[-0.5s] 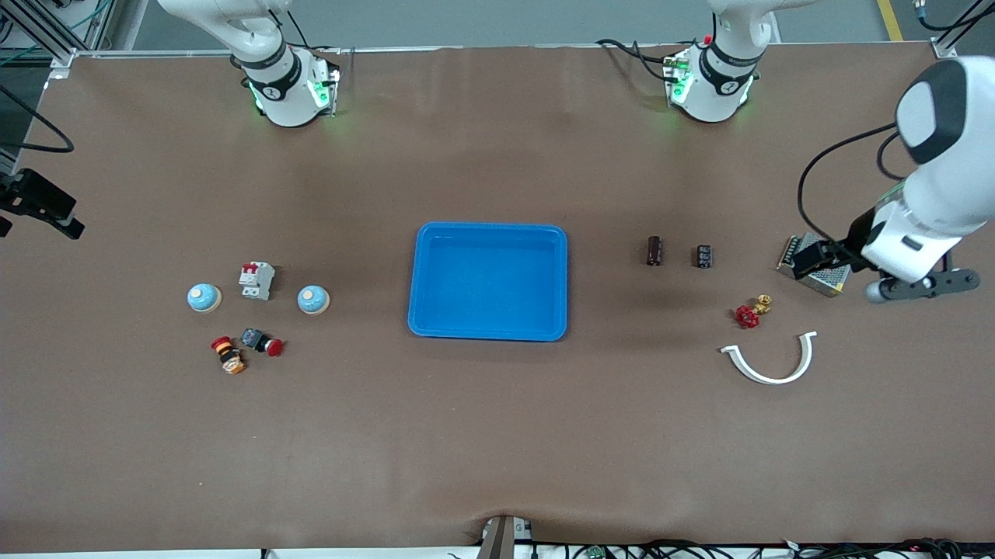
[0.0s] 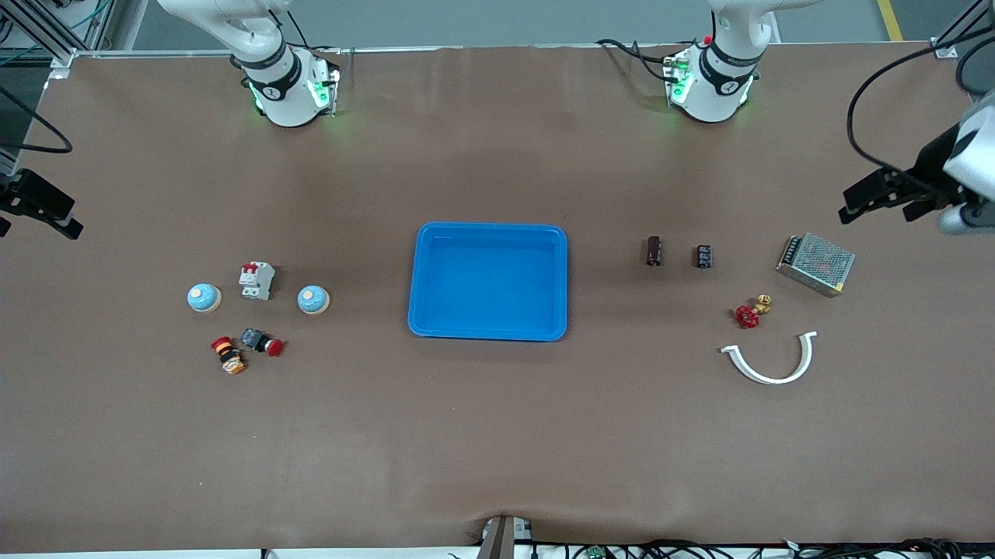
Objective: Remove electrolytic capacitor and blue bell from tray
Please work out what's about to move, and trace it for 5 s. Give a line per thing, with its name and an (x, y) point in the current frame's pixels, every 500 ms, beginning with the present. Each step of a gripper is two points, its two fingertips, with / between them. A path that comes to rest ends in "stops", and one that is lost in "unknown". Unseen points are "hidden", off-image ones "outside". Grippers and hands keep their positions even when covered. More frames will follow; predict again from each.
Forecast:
robot's left gripper: (842, 221)/(900, 218) (863, 190)/(929, 194) (867, 191)/(934, 196) (865, 197)/(933, 206) (866, 204)/(935, 212) (871, 225)/(941, 232) (876, 226)/(947, 232) (881, 226)/(953, 232) (882, 226)/(954, 232) (884, 226)/(956, 232) (889, 233)/(961, 238)

